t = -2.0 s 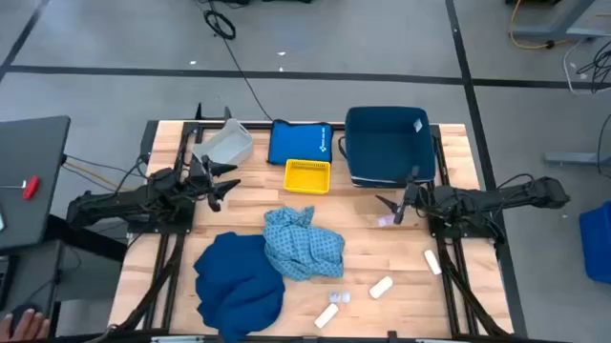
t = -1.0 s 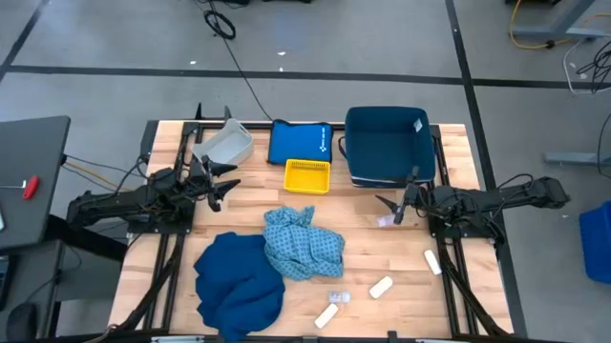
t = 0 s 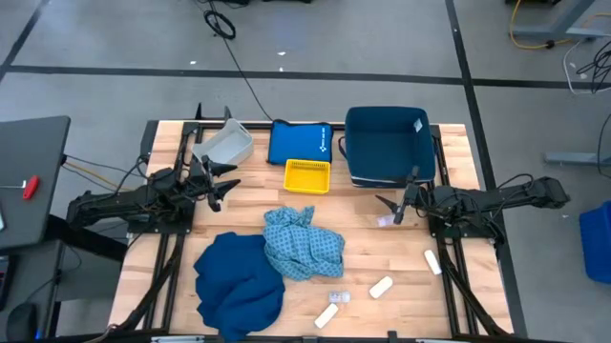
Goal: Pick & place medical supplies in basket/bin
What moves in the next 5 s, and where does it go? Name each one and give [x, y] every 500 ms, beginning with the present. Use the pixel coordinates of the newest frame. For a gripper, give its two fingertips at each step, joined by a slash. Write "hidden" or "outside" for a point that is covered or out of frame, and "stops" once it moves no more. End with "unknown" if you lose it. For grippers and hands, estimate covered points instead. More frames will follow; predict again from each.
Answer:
robot's right gripper: [375, 195]/[382, 177] [375, 195]/[382, 177] [375, 195]/[382, 177] [376, 195]/[382, 177] [377, 191]/[384, 173] [375, 199]/[381, 180] [375, 204]/[378, 187] [371, 208]/[373, 190] [364, 217]/[365, 196] [384, 233]/[384, 212] [392, 232]/[392, 213]

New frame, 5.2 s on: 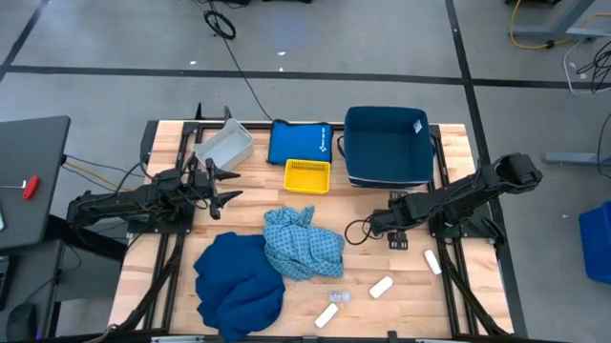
small purple bottle with white cap: hidden hidden hidden hidden hidden [349, 236] [347, 238] [346, 239] hidden [305, 209] [287, 193]
robot's right gripper: [391, 232]/[392, 213] [382, 228]/[382, 221] [372, 237]/[372, 234] [349, 232]/[349, 232] [356, 242]/[356, 239] [353, 248]/[355, 233] [350, 250]/[354, 237] [349, 242]/[351, 235] [341, 232]/[343, 224] [299, 215]/[301, 206] [282, 198]/[283, 189]

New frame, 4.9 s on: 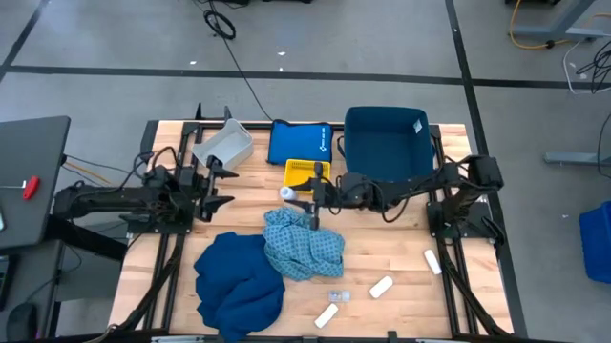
small purple bottle with white cap: [287, 193] [284, 192] [284, 191] [284, 189] [284, 189] [284, 190] [284, 191] [283, 192] [281, 191] [267, 167] hidden
robot's left gripper: [240, 175]/[236, 197] [269, 171]/[267, 193] [281, 176]/[278, 198] [290, 176]/[287, 197] [289, 184]/[287, 195] [289, 185]/[288, 195] [289, 186]/[287, 196] [289, 188]/[287, 198] [288, 185]/[286, 195] [272, 161]/[274, 171] [245, 135]/[251, 141]
robot's right gripper: [284, 199]/[285, 190] [281, 197]/[281, 187] [281, 196]/[281, 187] [281, 194]/[281, 185] [281, 195]/[281, 185] [281, 195]/[281, 186] [281, 195]/[281, 185] [281, 200]/[283, 177] [288, 210]/[289, 189] [298, 218]/[300, 199] [299, 216]/[301, 196]

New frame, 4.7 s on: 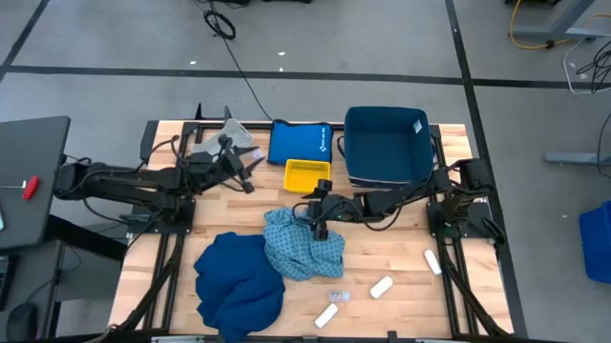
robot's left gripper: [258, 146]/[263, 155] [238, 132]/[245, 137] [235, 133]/[242, 138] [237, 135]/[243, 139] [236, 135]/[242, 140] [234, 135]/[245, 142] [241, 130]/[250, 138] [263, 148]/[265, 160] [275, 188]/[270, 203] [276, 193]/[272, 208] [276, 192]/[272, 208]
robot's right gripper: [299, 217]/[302, 197] [299, 216]/[301, 196] [299, 216]/[301, 196] [299, 216]/[301, 196] [298, 216]/[300, 196] [298, 216]/[300, 196] [295, 215]/[298, 195] [322, 235]/[321, 215] [359, 274]/[356, 253] [349, 297]/[346, 276] [347, 310]/[346, 293]

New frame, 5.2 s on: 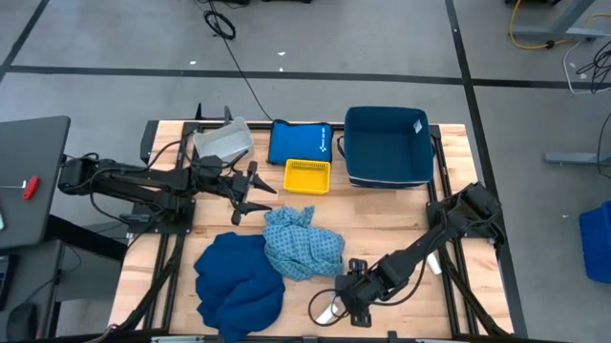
small clear bottle with white cap: [339, 296] [339, 296] [337, 294] [335, 292] [318, 278] [298, 243] [305, 203] [303, 193] [303, 189] stops
robot's left gripper: [276, 192]/[272, 208] [276, 192]/[272, 207] [276, 192]/[272, 207] [276, 192]/[272, 207] [275, 192]/[270, 208] [279, 189]/[274, 205] [285, 187]/[281, 203] [297, 179]/[292, 200] [303, 178]/[298, 199] [307, 175]/[303, 195] [312, 177]/[310, 191]
robot's right gripper: [346, 308]/[346, 291] [344, 307]/[344, 290] [343, 303]/[343, 294] [346, 305]/[346, 296] [317, 272]/[319, 263] [292, 239]/[294, 230] [302, 208]/[304, 199] [300, 198]/[302, 189] stops

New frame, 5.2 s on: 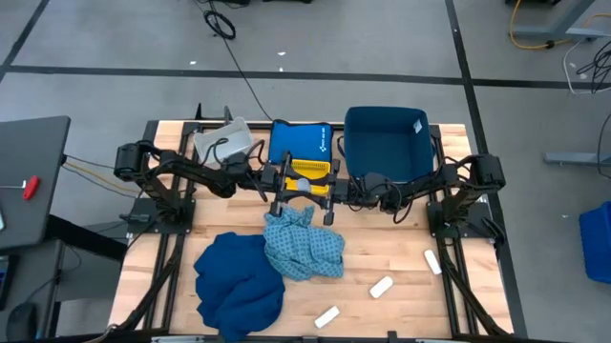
small clear bottle with white cap: [303, 185] [302, 184] [302, 184] [296, 167] [286, 146] hidden hidden hidden hidden hidden hidden
robot's left gripper: [312, 179]/[311, 190] [312, 181]/[310, 191] [311, 181]/[310, 191] [303, 163]/[303, 172] [294, 143]/[295, 152] [265, 123]/[270, 129] [243, 124]/[249, 129] [238, 132]/[244, 137] [236, 137]/[243, 143] [236, 132]/[246, 141] [249, 124]/[258, 134]
robot's right gripper: [300, 193]/[302, 184] [300, 194]/[301, 183] [300, 202]/[304, 180] [306, 208]/[309, 188] [332, 218]/[334, 199] [341, 228]/[342, 209] [340, 228]/[341, 209] [340, 228]/[341, 209] [340, 229]/[342, 210] [340, 229]/[341, 210] [334, 228]/[335, 209]

